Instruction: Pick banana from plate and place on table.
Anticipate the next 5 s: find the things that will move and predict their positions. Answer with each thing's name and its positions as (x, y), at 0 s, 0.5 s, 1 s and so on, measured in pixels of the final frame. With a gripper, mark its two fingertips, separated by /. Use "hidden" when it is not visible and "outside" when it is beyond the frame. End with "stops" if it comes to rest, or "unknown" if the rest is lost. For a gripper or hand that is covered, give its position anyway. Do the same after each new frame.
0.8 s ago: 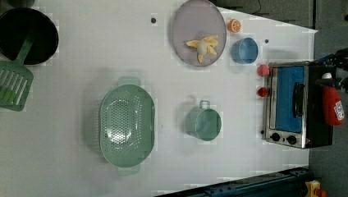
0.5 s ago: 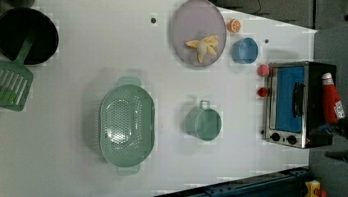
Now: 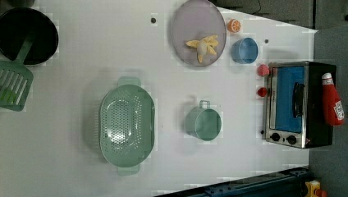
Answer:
peeled toy banana: (203, 47) (203, 47) (203, 48) (202, 49) (202, 51) (201, 48) (200, 43) (216, 41) (268, 39) (301, 66) (284, 94)
black robot gripper: outside outside (236, 52)/(251, 73) (219, 49)/(234, 68) (202, 46)/(216, 64) (196, 41)/(208, 57) (199, 36)/(207, 46) (216, 33)/(224, 41) (271, 29)/(279, 40) (307, 56)/(316, 70) (291, 82)/(300, 97)

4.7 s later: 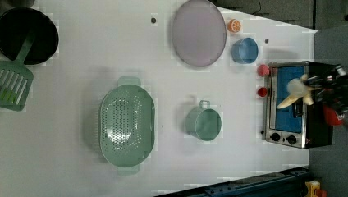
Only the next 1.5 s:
peeled toy banana: (297, 91) (273, 96) (248, 100) (223, 104)
black robot gripper: (303, 82)/(312, 95) (281, 82)/(290, 98) (259, 83)/(267, 101) (236, 83)/(245, 105)

